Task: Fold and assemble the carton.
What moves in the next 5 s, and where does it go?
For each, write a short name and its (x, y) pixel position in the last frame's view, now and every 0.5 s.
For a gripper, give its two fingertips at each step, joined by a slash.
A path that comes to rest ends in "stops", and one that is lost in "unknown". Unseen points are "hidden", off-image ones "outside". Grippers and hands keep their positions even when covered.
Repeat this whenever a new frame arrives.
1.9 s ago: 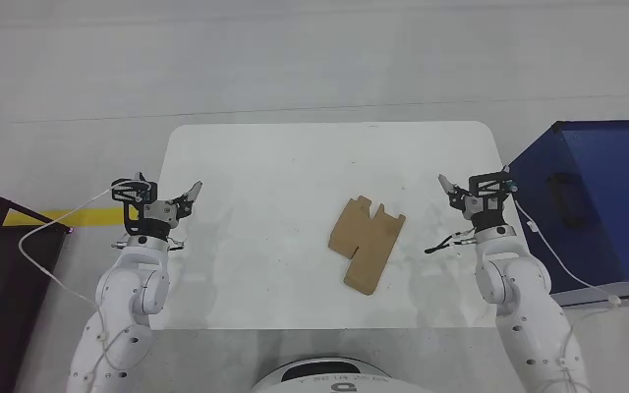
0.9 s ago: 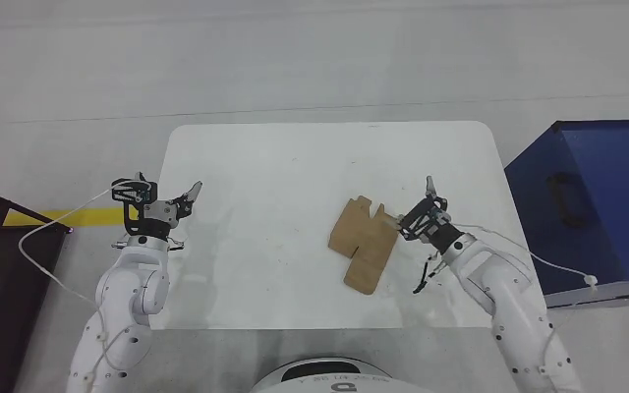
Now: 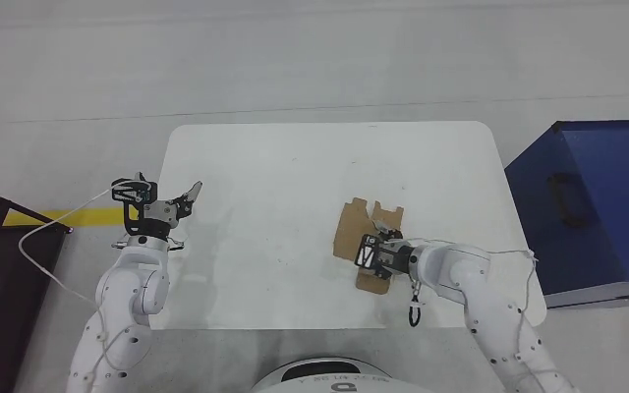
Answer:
brown cardboard carton: (369, 242) (369, 241) (373, 241) (382, 236) (387, 233) (388, 233) (395, 217) (400, 186) (379, 145) (334, 135) (318, 141)
robot's left gripper: (138, 175)/(203, 184) (138, 175)/(203, 184) (138, 175)/(203, 184) (138, 175)/(203, 184) (138, 175)/(203, 184) (138, 175)/(203, 184) (138, 175)/(203, 184) (138, 175)/(203, 184) (216, 187)/(261, 207) (267, 190)/(270, 218) (287, 181)/(288, 188)
robot's right gripper: (360, 276)/(376, 222) (388, 258)/(421, 209) (353, 268)/(375, 217) (405, 265)/(434, 217) (401, 269)/(427, 223) (411, 258)/(426, 231) (424, 229)/(426, 224) (432, 176)/(433, 176) (437, 145)/(438, 145) (368, 132)/(368, 131) (345, 141)/(345, 141)

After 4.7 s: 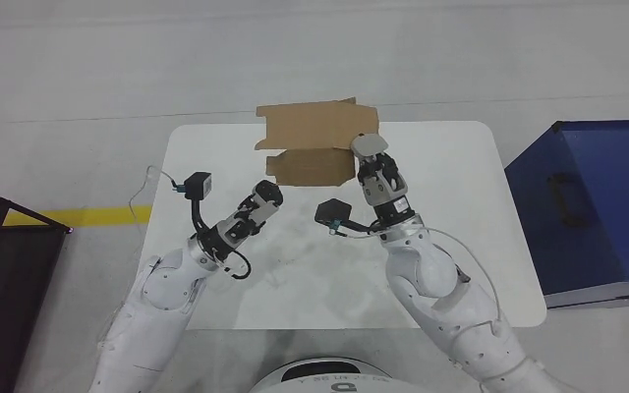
brown cardboard carton: (316, 140) (320, 141) (325, 142) (317, 149) (313, 155) (312, 157) (312, 159) (307, 146) (319, 137) (341, 131) (350, 134)
robot's left gripper: (277, 187)/(275, 207) (286, 181)/(286, 181) (288, 197)/(296, 215) (284, 190)/(290, 207) (292, 184)/(289, 208) (295, 191)/(295, 192) (280, 187)/(280, 187) (282, 175)/(282, 175) (290, 152)/(290, 152) (307, 157)/(307, 157) (312, 166)/(313, 166)
robot's right gripper: (358, 135)/(358, 134) (347, 141)/(347, 140) (364, 136)/(364, 136) (355, 142)/(355, 141) (352, 147)/(352, 147) (357, 150)/(357, 150) (366, 162)/(384, 150) (364, 191)/(410, 162) (330, 209)/(383, 174) (344, 184)/(357, 163) (349, 155)/(349, 154)

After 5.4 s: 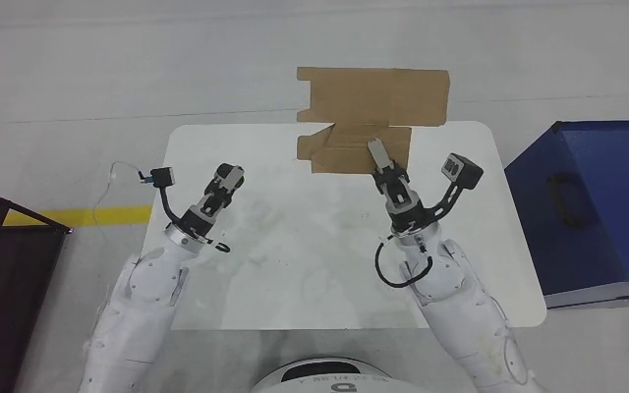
brown cardboard carton: (369, 116) (357, 118) (343, 76) (334, 72) (305, 91) (296, 133) (313, 125) (357, 93) (349, 102) (308, 147) (291, 169)
robot's left gripper: (236, 169)/(242, 169) (210, 176)/(212, 175) (210, 176)/(212, 175) (210, 176)/(212, 175) (210, 176)/(212, 175) (210, 176)/(212, 175) (212, 176)/(218, 175) (226, 158)/(219, 170) (232, 155)/(230, 169) (251, 170)/(257, 193) (280, 190)/(281, 197)
robot's right gripper: (372, 138)/(372, 138) (361, 140)/(361, 140) (346, 103)/(345, 104) (340, 91)/(340, 91) (307, 119)/(307, 119) (310, 151)/(310, 151) (313, 152)/(313, 152) (357, 129)/(356, 130) (359, 124)/(358, 125) (315, 166)/(315, 166) (304, 182)/(303, 183)

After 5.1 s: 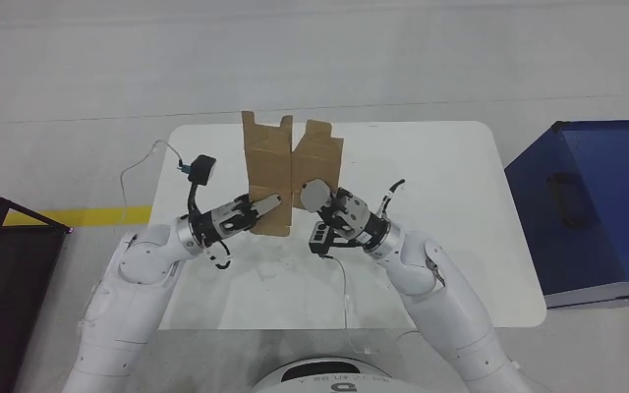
brown cardboard carton: (289, 172) (288, 171) (286, 170) (286, 169) (290, 170) (291, 166) (287, 167) (283, 176) (281, 184) (277, 191) (269, 195)
robot's left gripper: (281, 195)/(282, 196) (263, 183)/(263, 183) (276, 187)/(276, 187) (283, 192)/(283, 191) (288, 194)/(288, 193) (286, 188)/(286, 188) (273, 188)/(259, 169) (272, 187)/(244, 153) (262, 185)/(235, 153) (232, 181)/(207, 153) (243, 185)/(221, 157)
robot's right gripper: (304, 183)/(303, 183) (379, 127)/(336, 172) (412, 110)/(346, 163) (345, 146)/(333, 193) (317, 165)/(325, 182) (307, 174)/(308, 176) (304, 170)/(304, 170) (290, 192)/(291, 192) (294, 189)/(294, 189) (288, 192)/(288, 192) (286, 195)/(286, 195)

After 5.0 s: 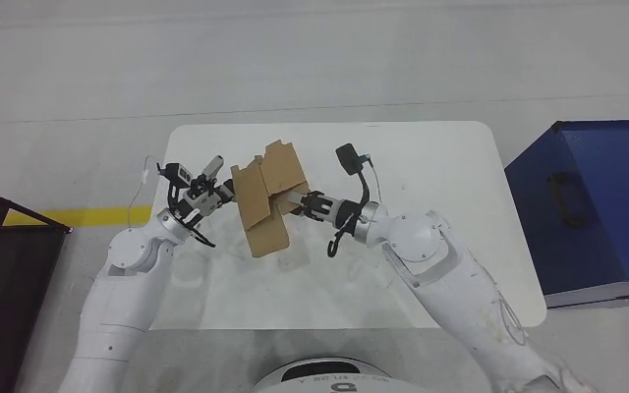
brown cardboard carton: (269, 195) (266, 196) (266, 192) (273, 170) (286, 158) (292, 163) (297, 167) (304, 173) (306, 176) (306, 181) (306, 186)
robot's left gripper: (243, 185)/(221, 157) (245, 175)/(240, 168) (248, 176)/(247, 176) (235, 147)/(235, 147) (256, 140)/(256, 140) (258, 145)/(258, 145) (265, 151)/(265, 150) (271, 159)/(270, 159) (273, 166)/(273, 166) (272, 172)/(272, 172) (280, 199)/(273, 208)
robot's right gripper: (286, 195)/(286, 195) (284, 203)/(285, 203) (288, 207)/(288, 207) (323, 155)/(331, 183) (315, 163)/(314, 177) (322, 156)/(319, 173) (318, 154)/(315, 170) (327, 154)/(324, 170) (326, 156)/(322, 165) (325, 161)/(325, 161) (322, 164)/(321, 164)

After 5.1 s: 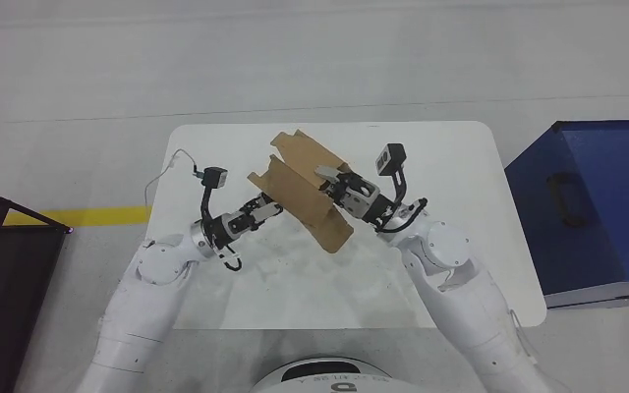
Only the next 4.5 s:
brown cardboard carton: (306, 187) (305, 190) (306, 198) (309, 194) (313, 189) (315, 187) (315, 189) (314, 191) (319, 191) (331, 188)
robot's left gripper: (280, 197)/(277, 208) (269, 183)/(278, 190) (252, 182)/(254, 180) (224, 173)/(216, 169) (255, 161)/(264, 173) (255, 153)/(279, 163) (262, 161)/(291, 173) (272, 164)/(304, 182) (257, 153)/(280, 167) (254, 148)/(280, 156)
robot's right gripper: (315, 166)/(315, 166) (304, 184)/(304, 185) (312, 184)/(312, 185) (348, 170)/(348, 171) (336, 163)/(335, 163) (335, 166)/(334, 167) (327, 170)/(327, 170) (325, 170)/(324, 170) (332, 166)/(332, 167) (349, 166)/(348, 167)

